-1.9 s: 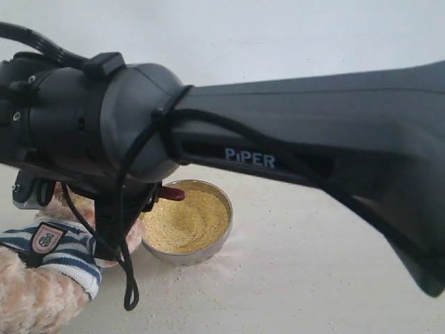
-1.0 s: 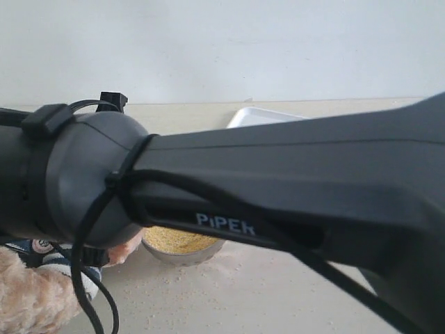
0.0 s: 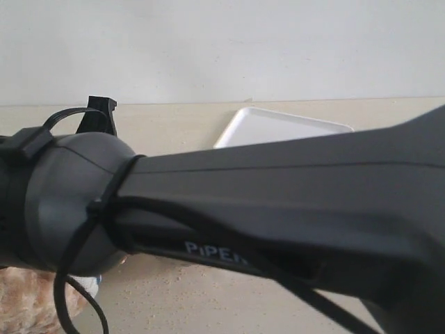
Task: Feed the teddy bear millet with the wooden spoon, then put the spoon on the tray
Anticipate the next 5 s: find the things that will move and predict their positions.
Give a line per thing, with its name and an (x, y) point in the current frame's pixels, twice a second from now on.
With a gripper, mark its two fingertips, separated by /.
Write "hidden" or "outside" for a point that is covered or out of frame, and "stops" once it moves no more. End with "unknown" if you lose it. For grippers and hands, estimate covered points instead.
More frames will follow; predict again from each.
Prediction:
dark red wooden spoon: hidden hidden (224, 181) (241, 200) hidden hidden hidden (214, 216) (213, 223) stops
right gripper: (118, 186)/(120, 175) (179, 192)/(183, 181) (241, 198)/(246, 187) (268, 213)/(273, 201) (263, 202)/(266, 191) (249, 202)/(252, 191) (244, 209)/(247, 198) (240, 218)/(243, 207) (242, 231)/(245, 219) (241, 234)/(244, 222) (240, 236)/(244, 224)

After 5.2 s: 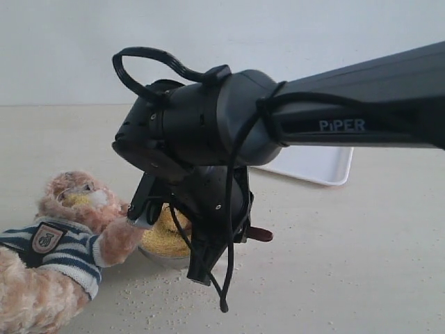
dark red wooden spoon: (212, 224) (211, 224) (211, 228) (217, 227) (208, 213) (170, 193) (137, 194) (115, 202) (116, 191) (112, 183) (108, 179)
right gripper: (239, 237)/(243, 225) (239, 239)/(244, 228) (239, 247)/(246, 236) (247, 246)/(255, 235) (239, 231)/(248, 221) (203, 212)/(211, 202) (170, 213)/(177, 202) (150, 220)/(155, 208) (148, 196)/(151, 185) (144, 186)/(146, 175) (140, 185)/(142, 174)

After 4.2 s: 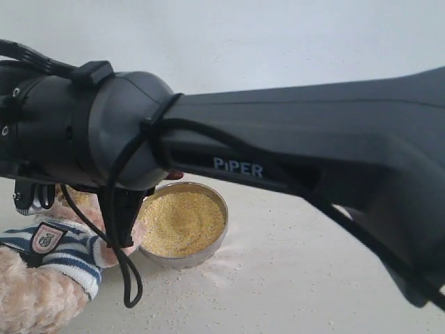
dark red wooden spoon: (115, 186) (111, 182) (107, 178) (103, 174) (96, 172) hidden hidden (321, 118) (304, 109) (303, 123) (301, 130)
right gripper: (146, 186)/(149, 175) (142, 185)/(145, 174) (139, 185)/(141, 174) (135, 184)/(137, 174) (129, 184)/(131, 173) (196, 174)/(200, 164) (265, 161)/(272, 154) (334, 148)/(343, 145) (311, 139)/(321, 136) (307, 148)/(316, 146) (304, 154)/(313, 152)

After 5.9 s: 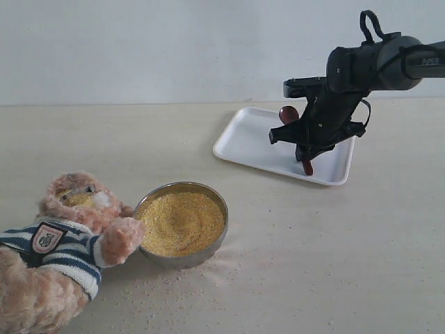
right gripper: (300, 160)/(309, 157) (290, 150)/(314, 147) (297, 132)/(320, 130) (324, 143)/(346, 142) (361, 170)/(385, 171) (401, 205)/(426, 207) (421, 228)/(444, 231) (421, 230)/(444, 232) outside outside outside

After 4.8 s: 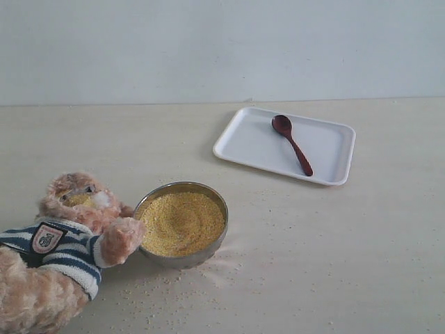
teddy bear in striped sweater: (59, 254) (59, 254) (59, 254) (60, 253) (55, 244) (54, 238) (56, 239) (58, 244) (55, 245) (49, 247) (49, 247)
left gripper: (40, 260)/(33, 273) (40, 260)/(33, 273) (40, 260)/(33, 273) (42, 260)/(35, 273) (45, 249)/(38, 261) (46, 242)/(39, 255) (53, 234)/(43, 258) (41, 228)/(29, 268) (9, 225)/(2, 272) (3, 234)/(0, 276) outside

